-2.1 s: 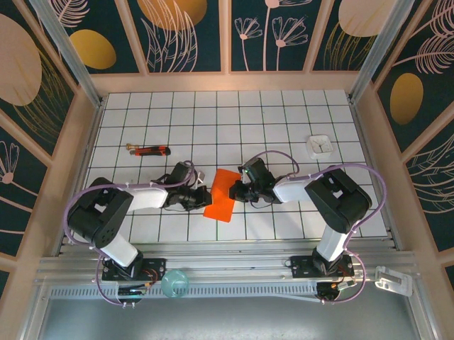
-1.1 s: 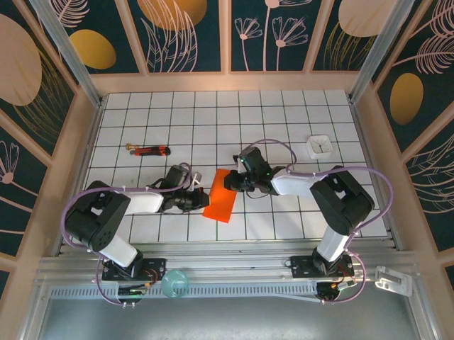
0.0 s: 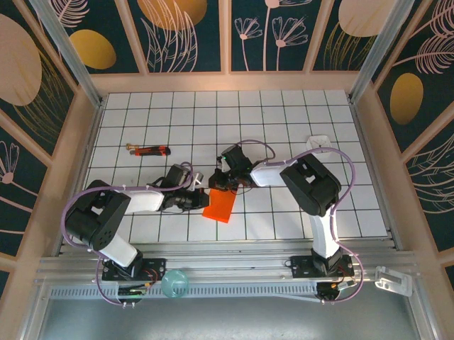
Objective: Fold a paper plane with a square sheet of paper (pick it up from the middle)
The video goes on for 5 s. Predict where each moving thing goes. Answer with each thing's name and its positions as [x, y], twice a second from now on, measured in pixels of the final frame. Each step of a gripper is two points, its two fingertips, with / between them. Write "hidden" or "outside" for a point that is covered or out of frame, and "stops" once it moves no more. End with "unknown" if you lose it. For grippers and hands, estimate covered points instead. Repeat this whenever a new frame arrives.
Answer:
robot's left gripper: [208, 204]/[209, 204] [208, 203]/[209, 203] [208, 203]/[209, 203] [209, 203]/[209, 202] [209, 202]/[209, 202] [209, 191]/[212, 190] [214, 184]/[215, 184] [210, 192]/[210, 192] [208, 204]/[209, 203] [207, 216]/[207, 216] [213, 203]/[213, 203]
robot's right gripper: [211, 186]/[211, 186] [213, 178]/[213, 178] [215, 170]/[215, 170] [235, 153]/[235, 153] [213, 177]/[213, 177] stops

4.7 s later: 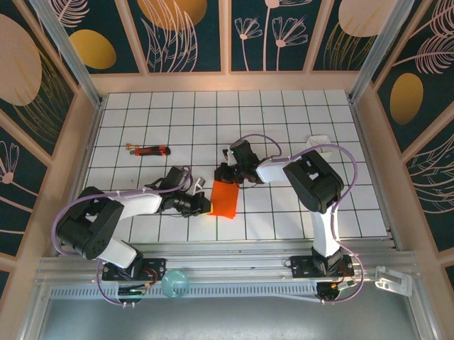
robot's left gripper: [212, 211]/[212, 211] [212, 206]/[212, 206] [210, 213]/[210, 213] [209, 215]/[209, 215] [215, 192]/[219, 190] [219, 186]/[220, 185] [223, 184]/[227, 181] [220, 183]/[221, 183] stops
robot's right gripper: [216, 178]/[216, 178] [216, 178]/[216, 178] [216, 178]/[216, 178] [216, 178]/[216, 178] [225, 166]/[228, 166] [243, 185]/[247, 186] [248, 182]/[252, 183] [241, 188]/[245, 189] [242, 204]/[249, 206] [241, 209]/[248, 211] [238, 208]/[245, 210]

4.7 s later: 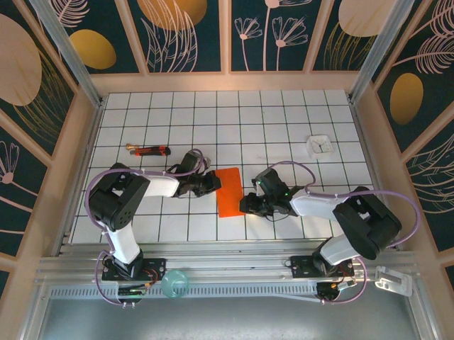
robot's left gripper: [220, 186]/[220, 186] [220, 187]/[220, 186] [220, 187]/[220, 186] [220, 186]/[220, 186] [220, 186]/[221, 186] [220, 185]/[230, 187] [226, 202]/[240, 213] [236, 203]/[240, 206] stops
robot's right gripper: [240, 209]/[247, 211] [237, 208]/[243, 209] [237, 206]/[243, 207] [235, 197]/[239, 199] [238, 191]/[238, 191] [237, 189]/[237, 189] [238, 191]/[238, 191] [238, 192]/[238, 192] [239, 189]/[242, 192] [240, 172]/[243, 174] [236, 177]/[236, 178]

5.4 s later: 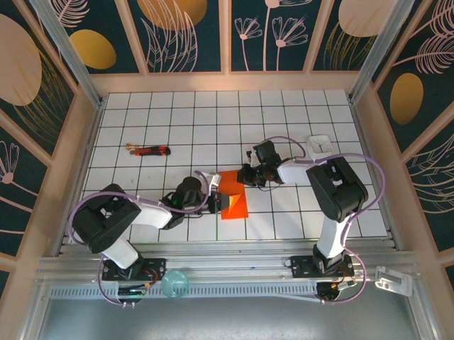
robot's left gripper: [232, 199]/[232, 199] [226, 199]/[227, 199] [224, 195]/[225, 195] stops

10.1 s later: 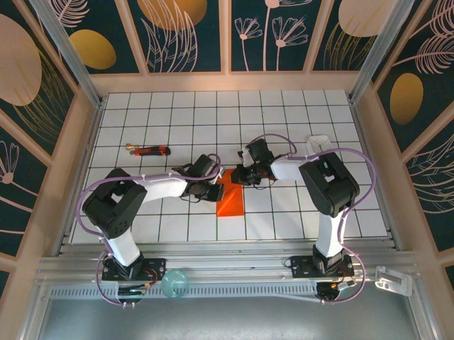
robot's right gripper: [232, 181]/[233, 182] [231, 181]/[233, 181] [237, 186]/[238, 186] [223, 208]/[223, 208] [219, 210]/[219, 210] [220, 212]/[220, 212] [221, 209]/[221, 209] [234, 211]/[234, 211] stops

